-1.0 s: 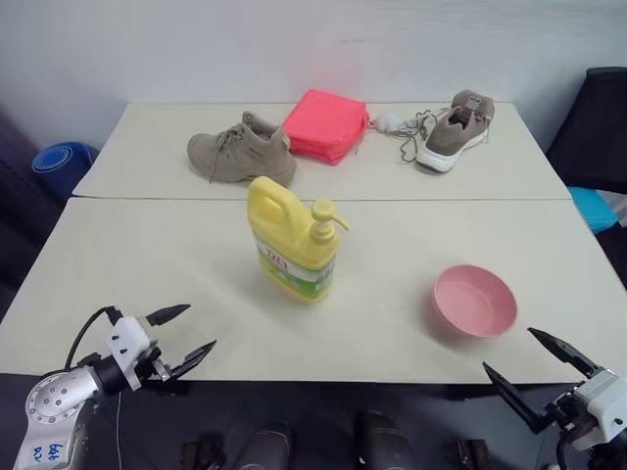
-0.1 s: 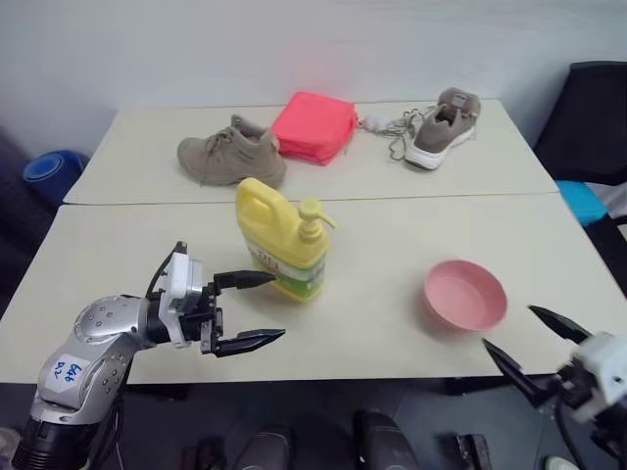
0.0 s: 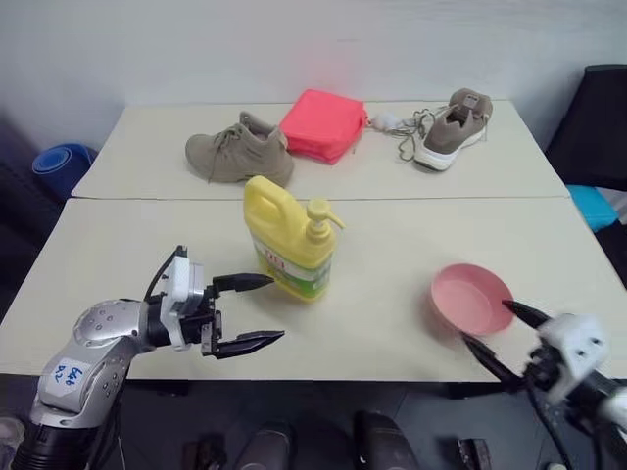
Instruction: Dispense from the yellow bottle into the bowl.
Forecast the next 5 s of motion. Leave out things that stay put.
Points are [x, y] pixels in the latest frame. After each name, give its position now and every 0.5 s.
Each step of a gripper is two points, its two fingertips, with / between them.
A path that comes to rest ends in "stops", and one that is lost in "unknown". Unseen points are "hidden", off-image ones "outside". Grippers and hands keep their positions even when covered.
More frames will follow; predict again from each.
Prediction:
pink bowl: [471, 299] [471, 299] [467, 297] [427, 274] [387, 251] [380, 243] [380, 243] [380, 248] [392, 250] [449, 264] [477, 275]
left gripper: [274, 280]/[285, 333] [272, 277]/[287, 328] [269, 258]/[282, 310] [301, 222]/[308, 253] [333, 186]/[335, 195] [344, 184]/[345, 188] [345, 191]/[346, 194] [343, 190]/[344, 194] [328, 199]/[330, 203] [245, 229]/[248, 235] [188, 254]/[199, 266]
right gripper: [460, 333]/[502, 301] [417, 319]/[451, 299] [428, 306]/[438, 302] [398, 299]/[406, 290] [368, 291]/[374, 279] [362, 285]/[368, 273] [362, 283]/[367, 270] [362, 287]/[367, 274] [372, 287]/[378, 275] [422, 291]/[429, 283] [451, 294]/[458, 283]

